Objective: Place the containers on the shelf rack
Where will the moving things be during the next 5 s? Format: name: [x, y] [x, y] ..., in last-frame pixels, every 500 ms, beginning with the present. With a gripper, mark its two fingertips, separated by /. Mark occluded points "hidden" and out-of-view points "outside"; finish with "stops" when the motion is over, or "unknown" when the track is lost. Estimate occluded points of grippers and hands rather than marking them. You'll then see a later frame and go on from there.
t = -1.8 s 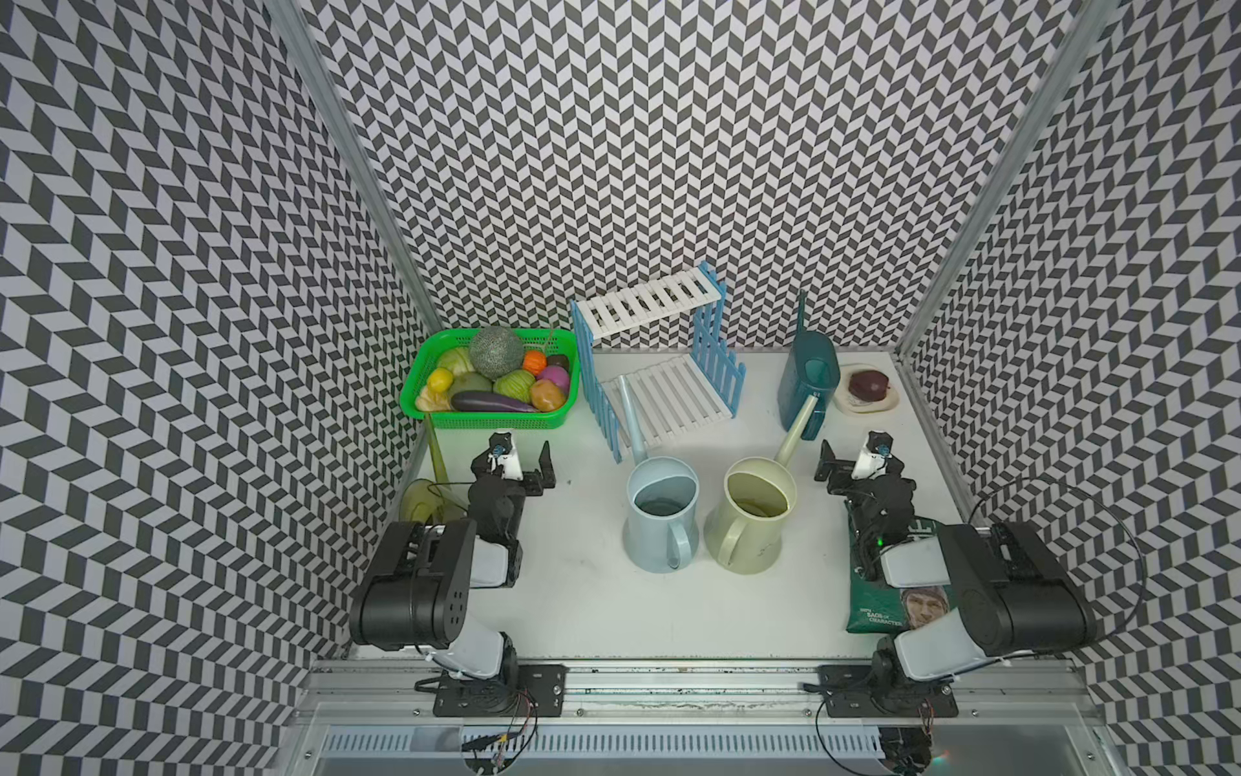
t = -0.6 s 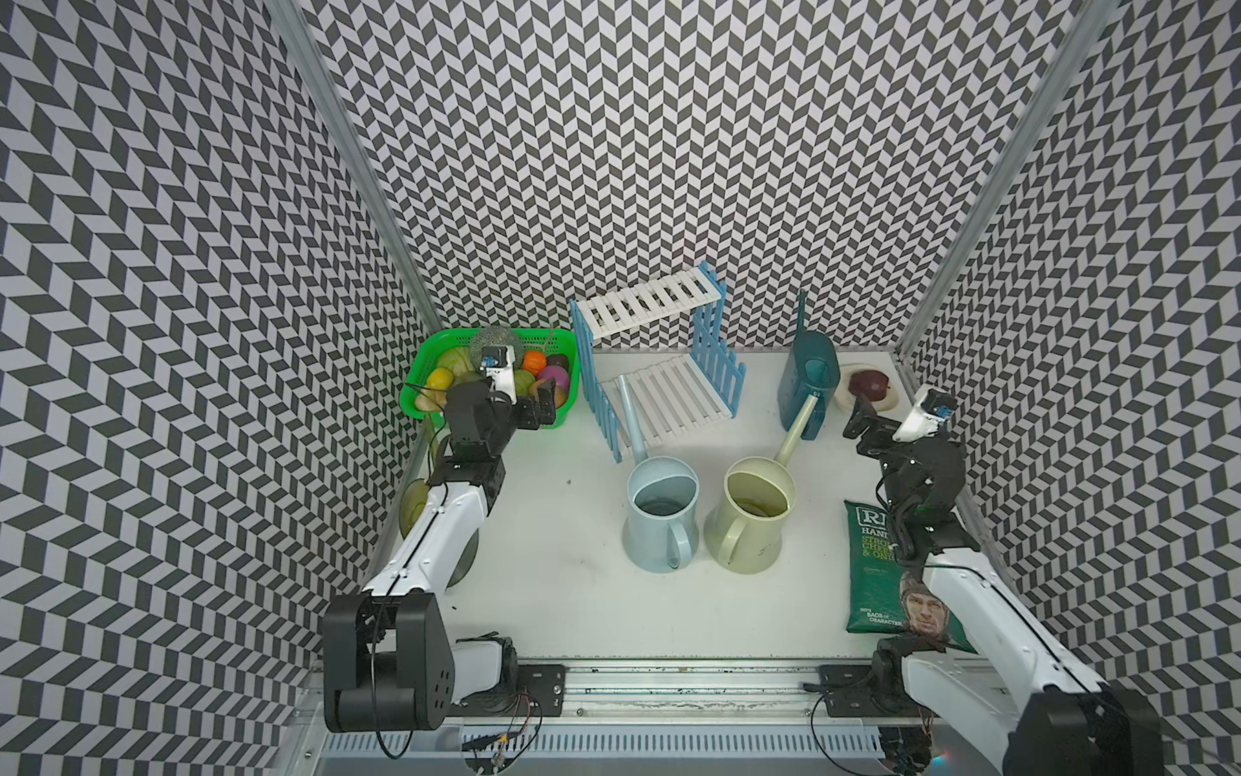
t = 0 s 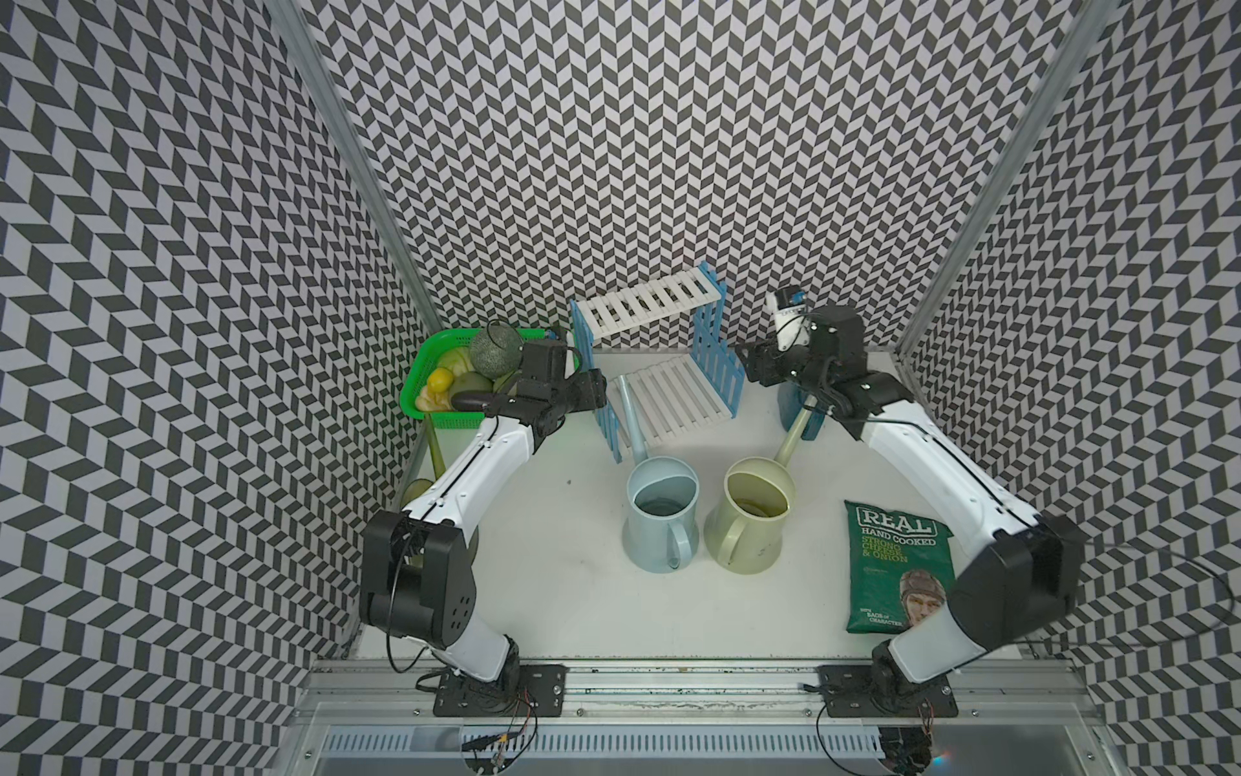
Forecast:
robot's left gripper: [569, 386]/[603, 381] [588, 395]/[618, 390] [590, 398]/[616, 393] [593, 400]/[617, 396] [594, 398]/[614, 395] [597, 392]/[610, 391] [596, 389]/[605, 389] [600, 390]/[610, 389] [602, 390]/[616, 389] [587, 379]/[614, 376] [525, 343]/[572, 338]
robot's right gripper: [739, 346]/[771, 338] [716, 351]/[746, 342] [711, 350]/[730, 345] [718, 365]/[741, 359] [723, 374]/[737, 371] [732, 379]/[743, 377] [728, 374]/[746, 372] [729, 375]/[743, 374] [728, 375]/[746, 373] [737, 343]/[765, 342] [792, 356]/[838, 356]

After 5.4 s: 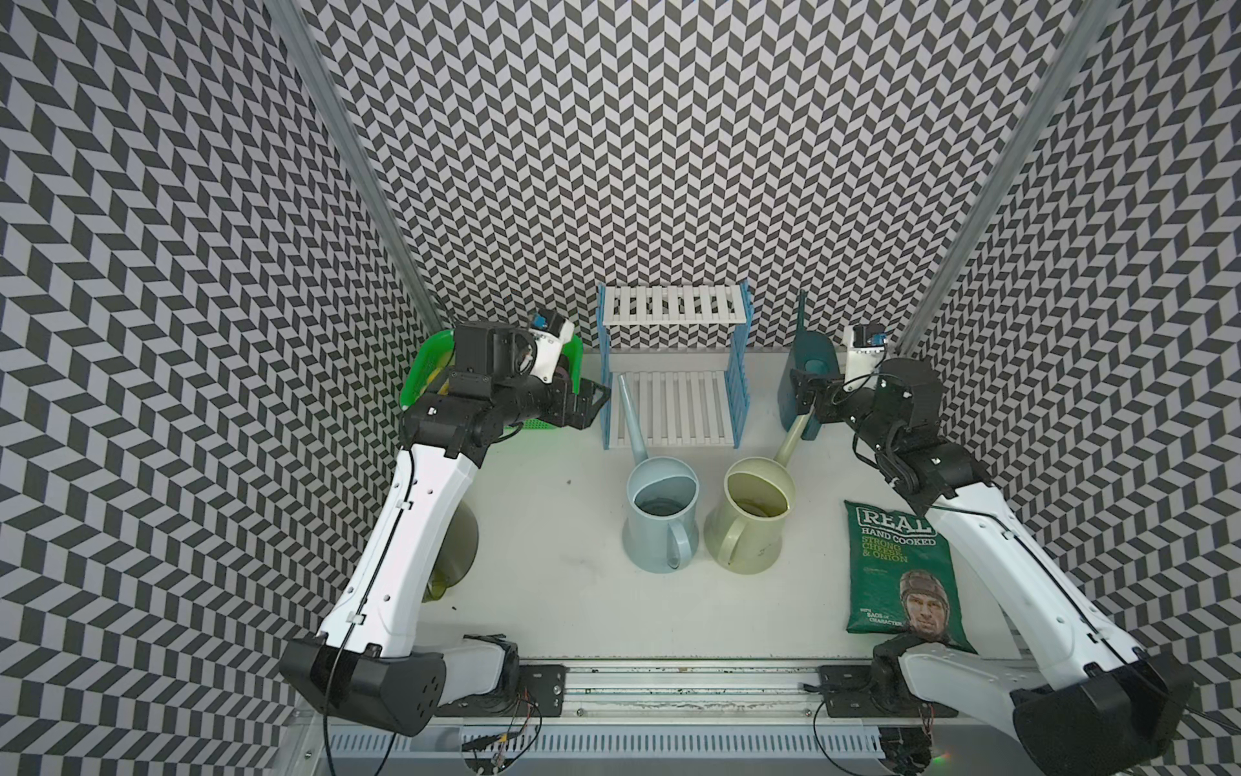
light blue watering can: [661, 504] [661, 504] [660, 504] [656, 496] [647, 473] [642, 464] [640, 464] [640, 464] [640, 462] [636, 456] [634, 454]
robot's left gripper: [562, 378]/[609, 393] [605, 472]/[640, 497] [614, 473]/[646, 495] [610, 458]/[641, 483] [602, 426]/[633, 454] [594, 406]/[630, 440] [588, 410]/[627, 445] [614, 482]/[653, 511] [610, 484]/[642, 505] [578, 467]/[607, 486] [596, 469]/[617, 485]
robot's right gripper: [791, 372]/[844, 368] [791, 380]/[844, 375] [791, 385]/[843, 380] [790, 388]/[841, 383] [791, 387]/[842, 383] [791, 389]/[842, 385] [792, 389]/[844, 384] [788, 393]/[837, 387] [785, 398]/[832, 389] [758, 409]/[798, 394] [728, 419]/[769, 398]

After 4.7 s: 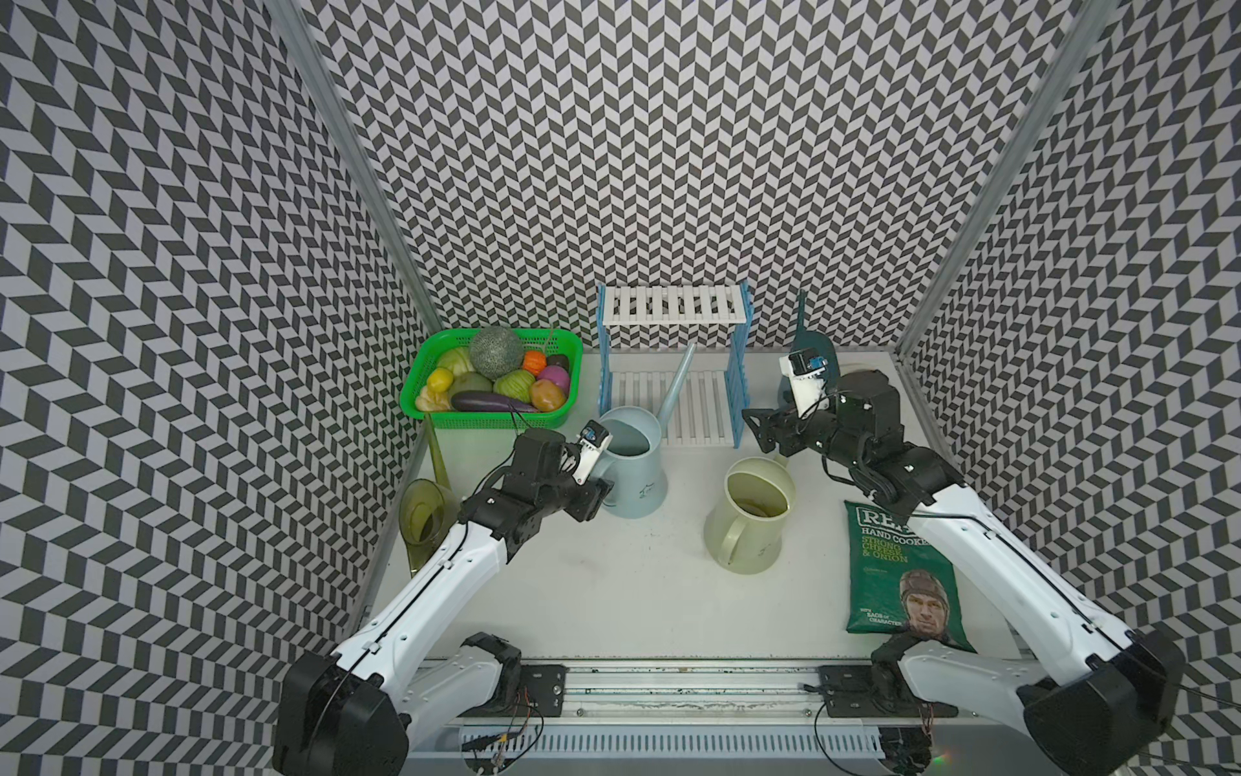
light blue watering can: [634, 454] [634, 454] [639, 446] [644, 437] [650, 429] [648, 407] [640, 390] [636, 380] stops
robot's left gripper: [586, 466]/[612, 485] [601, 470]/[616, 481] [605, 470]/[613, 475] [617, 450]/[626, 454] [623, 436]/[632, 439] [627, 415]/[637, 416] [625, 402]/[634, 402] [630, 393]/[639, 393] [629, 392]/[642, 392] stops
robot's right gripper: [743, 413]/[781, 396] [722, 423]/[763, 399] [720, 426]/[760, 403] [725, 418]/[765, 396] [728, 413]/[769, 391] [733, 412]/[774, 390] [738, 411]/[781, 389] [744, 410]/[787, 389] stops

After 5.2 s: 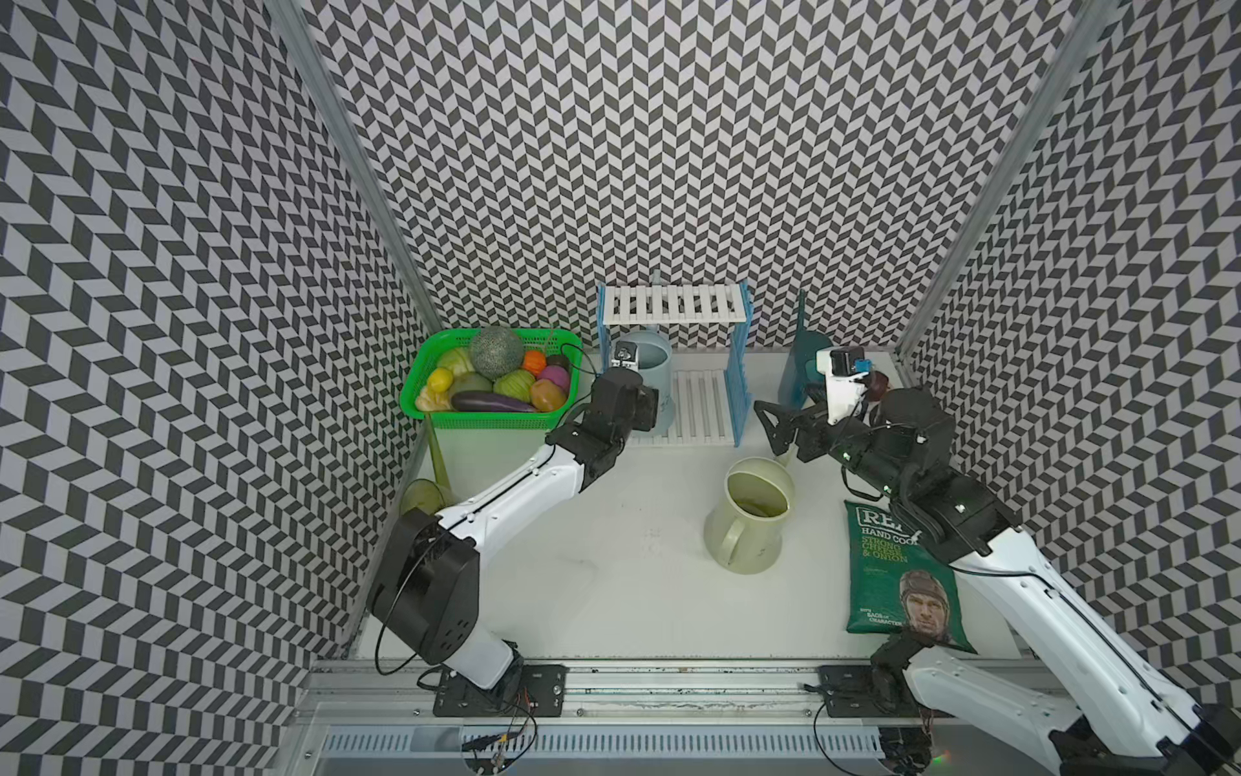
dark teal watering can: [809, 378] [809, 378] [809, 378] [809, 378] [808, 377] [809, 371] [810, 362] [762, 360] [714, 357] [701, 381] [698, 411]
robot's left gripper: [615, 384]/[650, 389] [626, 397]/[671, 422] [636, 406]/[677, 436] [632, 405]/[673, 433] [621, 404]/[662, 429] [615, 407]/[655, 431] [608, 406]/[649, 427] [581, 393]/[625, 409] [573, 391]/[619, 402] stops
robot's right gripper: [756, 404]/[804, 387] [816, 384]/[860, 388] [829, 415]/[859, 421] [802, 423]/[832, 427] [800, 408]/[823, 412] [807, 406]/[818, 407] [828, 394]/[840, 396] [859, 373]/[873, 374] [743, 400]/[757, 397] [708, 464]/[721, 462] [696, 477]/[709, 475]

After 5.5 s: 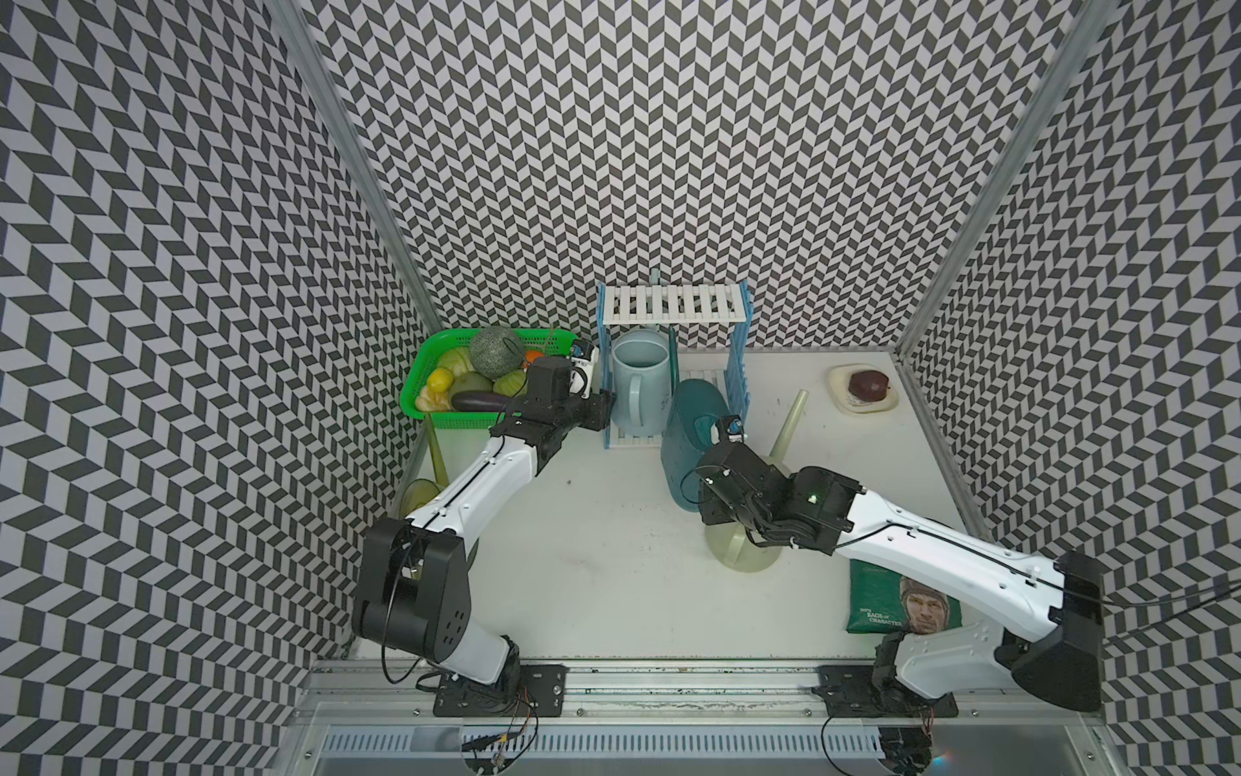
dark teal watering can: [694, 440] [700, 436] [706, 415] [708, 399] [709, 385] stops
robot's right gripper: [704, 486]/[717, 484] [706, 484]/[719, 483] [709, 463]/[722, 462] [705, 443]/[717, 442] [708, 422]/[719, 422] [702, 414]/[713, 414] [702, 411]/[713, 412] [704, 411]/[715, 411] [704, 411]/[719, 411] [700, 404]/[723, 405] [716, 386]/[744, 387]

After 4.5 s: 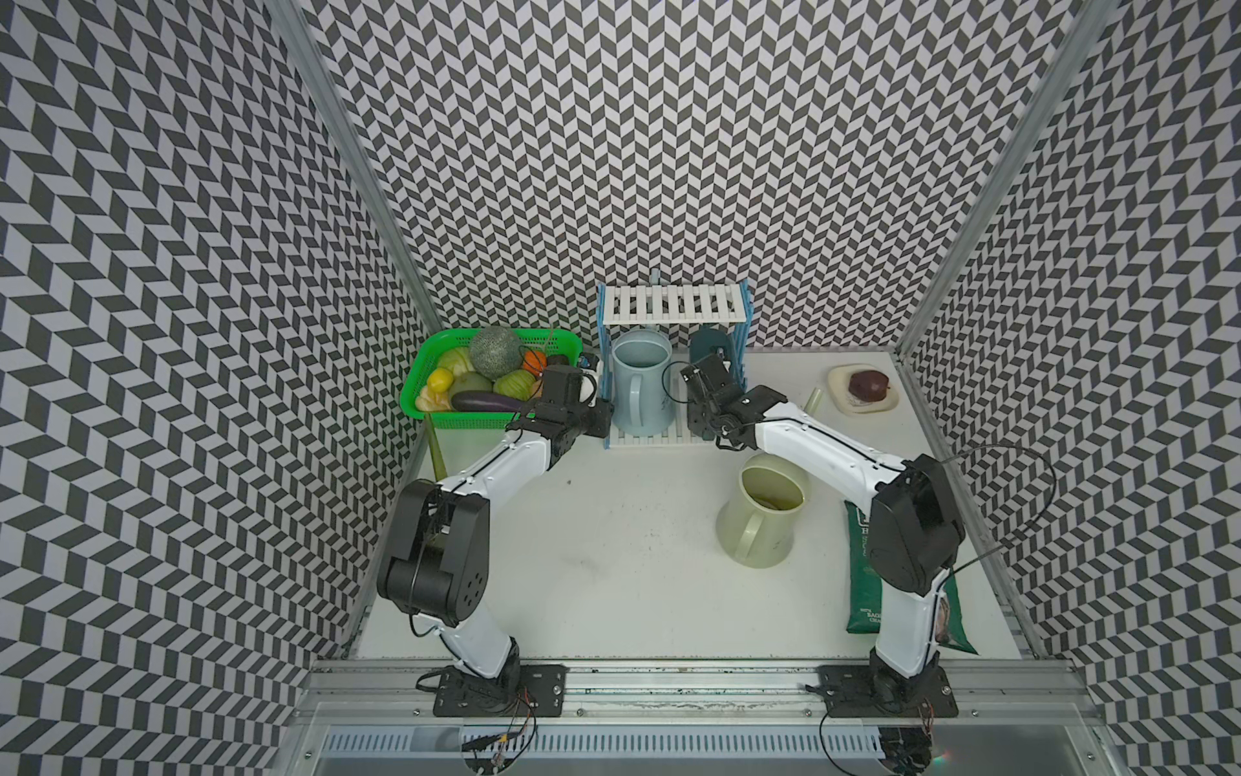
pale green watering can: [764, 504] [764, 504] [764, 504] [764, 504] [764, 504] [763, 503] [761, 499] [759, 495] [756, 491] [751, 481] [754, 460]
robot's left gripper: [596, 405]/[613, 408] [587, 400]/[610, 405] [586, 381]/[631, 403] [701, 470]/[729, 519] [734, 509]/[760, 562] [722, 480]/[749, 520] [708, 477]/[731, 514] [713, 478]/[731, 509] [721, 489]/[729, 503] [719, 482]/[724, 491] [713, 438]/[719, 447]
robot's right gripper: [700, 404]/[723, 405] [716, 386]/[744, 387] [777, 362]/[823, 368] [836, 368]/[884, 382] [839, 373]/[886, 386] [845, 381]/[893, 394] [842, 385]/[889, 399] [844, 385]/[890, 399] [843, 389]/[889, 402] [852, 392]/[901, 405] [896, 378]/[946, 395]

